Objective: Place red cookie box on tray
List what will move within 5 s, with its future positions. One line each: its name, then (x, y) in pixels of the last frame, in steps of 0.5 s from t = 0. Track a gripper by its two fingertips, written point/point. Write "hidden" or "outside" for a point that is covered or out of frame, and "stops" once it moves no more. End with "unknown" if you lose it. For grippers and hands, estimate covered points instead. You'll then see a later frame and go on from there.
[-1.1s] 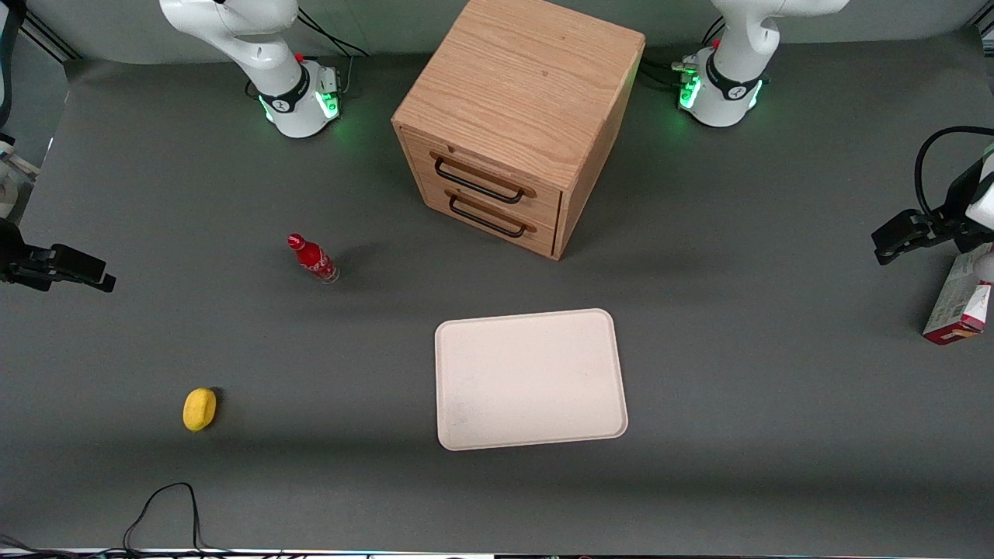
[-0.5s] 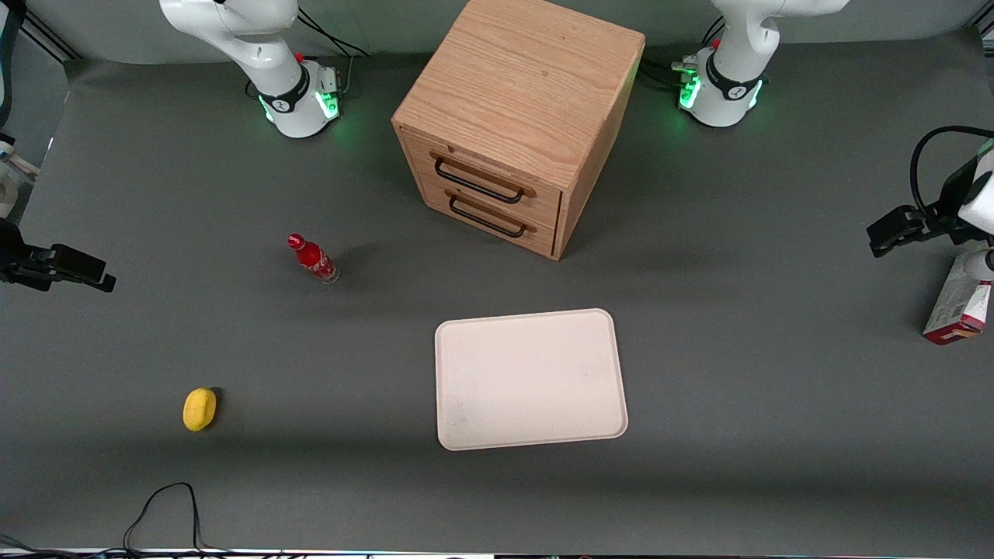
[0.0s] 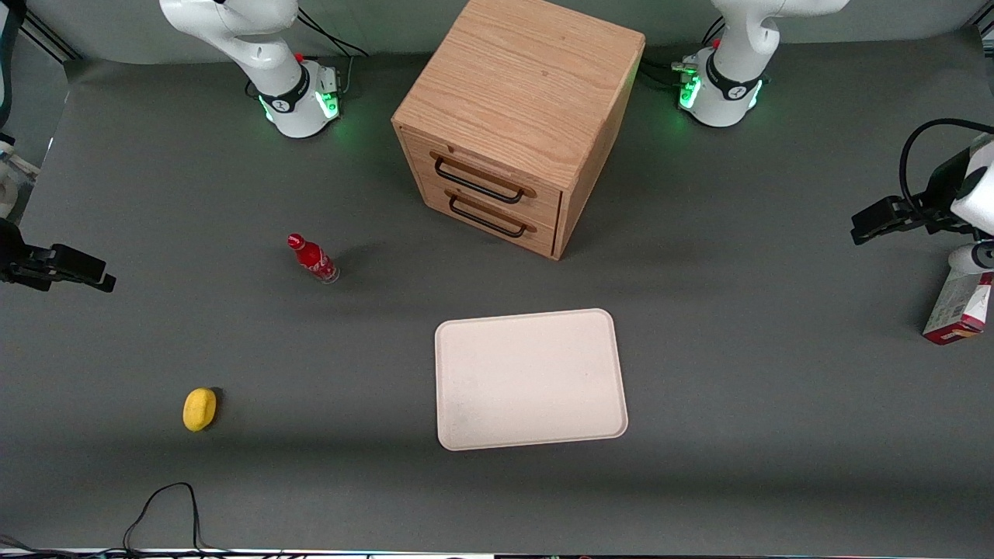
gripper: (857, 238)/(925, 228) (866, 225)/(933, 213) (915, 212)/(983, 202) outside outside outside (960, 276)/outside (962, 280)/(992, 292) (973, 286)/(975, 287) (992, 278)/outside outside

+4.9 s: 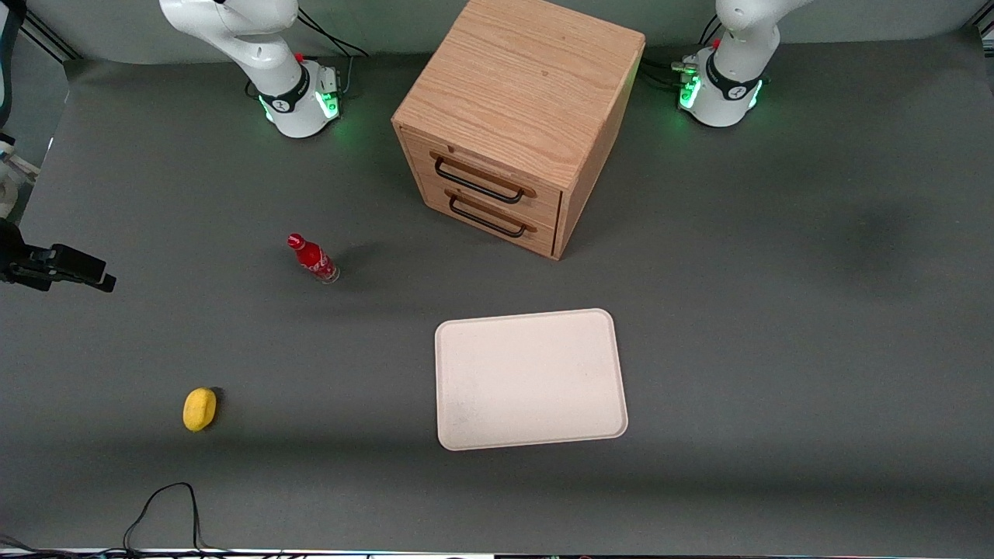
red cookie box: hidden hidden (915, 217) (725, 303) (642, 346) (609, 362) (603, 364) stops
gripper: outside outside (914, 211)/(916, 212) (729, 296)/(731, 296) (622, 349)/(623, 349) (605, 358)/(607, 358) (604, 362)/(605, 362) (592, 369)/(620, 364) (644, 357)/(693, 346) (746, 284)/(804, 275) (845, 235)/(910, 228)

